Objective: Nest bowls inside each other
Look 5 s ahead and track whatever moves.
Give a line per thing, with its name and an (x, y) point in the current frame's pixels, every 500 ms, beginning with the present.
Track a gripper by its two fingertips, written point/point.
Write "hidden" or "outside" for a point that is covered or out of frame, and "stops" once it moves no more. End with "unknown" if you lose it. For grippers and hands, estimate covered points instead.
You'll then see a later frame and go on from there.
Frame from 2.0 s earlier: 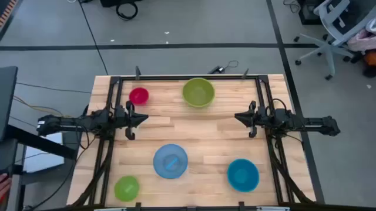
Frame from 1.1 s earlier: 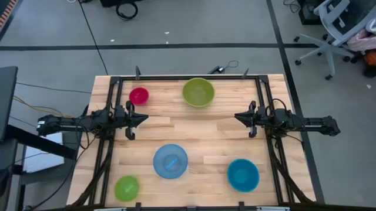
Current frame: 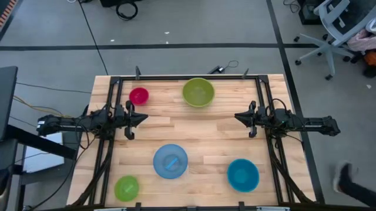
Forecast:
translucent blue bowl: (170, 161) (170, 161) (170, 161) (170, 161) (170, 161) (170, 161) (170, 161) (170, 161) (170, 161) (177, 131) (186, 94)
robot's left gripper: (148, 115)/(148, 116) (146, 109)/(146, 109) (149, 107)/(149, 107) (152, 97)/(154, 98) (144, 87)/(149, 89) (144, 96)/(149, 97) (152, 110)/(156, 113) (160, 142)/(161, 147) (163, 146)/(165, 151) (167, 137)/(167, 137) (179, 83)/(179, 83)
robot's right gripper: (235, 116)/(235, 115) (235, 116)/(235, 114) (237, 105)/(238, 104) (230, 101)/(230, 101) (219, 89)/(220, 89) (219, 92)/(223, 92) (213, 98)/(219, 98) (214, 105)/(220, 103) (215, 106)/(221, 104) (220, 110)/(224, 108) (226, 106)/(229, 105)

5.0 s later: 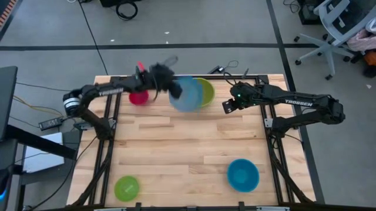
translucent blue bowl: (186, 94) (197, 89) stops
opaque teal bowl: (243, 175) (243, 175) (243, 175) (243, 175) (243, 175) (241, 169) (226, 141) (215, 122) (207, 109) (199, 97) (197, 92)
robot's left gripper: (179, 83)/(179, 83) (189, 82)/(189, 82) (186, 80)/(191, 82) (182, 80)/(189, 84) (190, 86)/(195, 93) (184, 97)/(189, 104) (192, 102)/(197, 109) (201, 100)/(205, 107) (200, 97)/(201, 98) (189, 80)/(190, 80) (191, 79)/(196, 82)
robot's right gripper: (226, 106)/(229, 105) (229, 102)/(232, 101) (227, 105)/(232, 104) (236, 139)/(239, 135) (247, 161)/(248, 155) (247, 163)/(248, 158) (236, 141)/(236, 140) (221, 109)/(222, 108) (217, 105)/(218, 104) (221, 93)/(224, 92) (222, 99)/(225, 97)

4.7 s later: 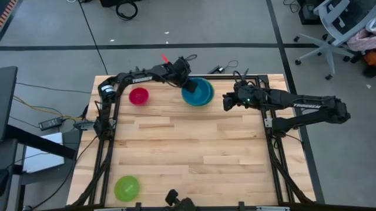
small translucent green bowl: (126, 188) (126, 188) (126, 188) (126, 188) (126, 188) (145, 157) (164, 127) (186, 95) (195, 91) (198, 92) (198, 92)
robot's left gripper: (191, 85)/(191, 85) (185, 80)/(191, 85) (163, 114)/(168, 119) (138, 161)/(139, 168) (132, 175)/(131, 182) (132, 172)/(132, 172) (156, 139)/(156, 139) (180, 85)/(180, 85) (190, 83)/(191, 84) (177, 81)/(182, 85) (144, 87)/(149, 91)
robot's right gripper: (223, 96)/(226, 94) (222, 100)/(225, 98) (226, 103)/(229, 101) (220, 104)/(223, 102) (219, 107)/(222, 105) (219, 107)/(222, 105) (222, 108)/(224, 107) (223, 107)/(226, 106) (225, 106)/(228, 105) (226, 106)/(229, 105) (229, 109)/(232, 108)

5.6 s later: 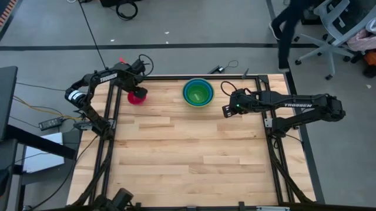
small pink bowl: (137, 96) (142, 94) (146, 93) (166, 85) (193, 82) (197, 92) stops
robot's left gripper: (130, 91)/(136, 95) (128, 88)/(134, 91) (132, 90)/(134, 91) (156, 77)/(157, 77) (189, 76)/(190, 77) (189, 83)/(192, 85) (186, 83)/(191, 87) (188, 76)/(192, 80) (188, 85)/(191, 90) (188, 83)/(192, 87) (189, 72)/(192, 76)
robot's right gripper: (228, 109)/(231, 108) (228, 110)/(231, 109) (228, 110)/(231, 109) (229, 109)/(232, 108) (229, 107)/(232, 107) (228, 109)/(231, 108) (221, 105)/(224, 105) (215, 101)/(218, 100) (212, 100)/(214, 99) (213, 101)/(215, 100) (212, 99)/(213, 97)

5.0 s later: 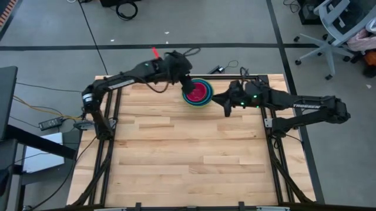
robot's left gripper: (189, 72)/(192, 76) (199, 82)/(199, 83) (180, 98)/(180, 98) (156, 114)/(156, 115) (157, 126)/(157, 126) (142, 125)/(142, 125) (142, 124)/(142, 124) (144, 122)/(144, 122) (146, 123)/(146, 123) (146, 122)/(146, 122) (127, 143)/(126, 143)
robot's right gripper: (212, 99)/(213, 97) (223, 104)/(223, 104) (227, 106)/(227, 106) (222, 122)/(222, 122) (223, 127)/(223, 127) (234, 122)/(234, 122) (239, 124)/(239, 124) (239, 121)/(239, 121) (238, 119)/(238, 119) stops

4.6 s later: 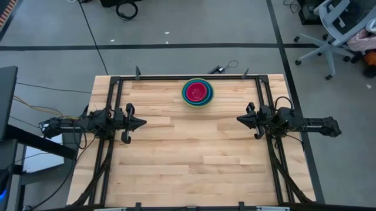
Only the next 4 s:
robot's left gripper: (146, 122)/(146, 123) (110, 148)/(109, 148) (92, 163)/(91, 163) (94, 163)/(93, 163) (137, 145)/(137, 145) (147, 116)/(147, 117) stops

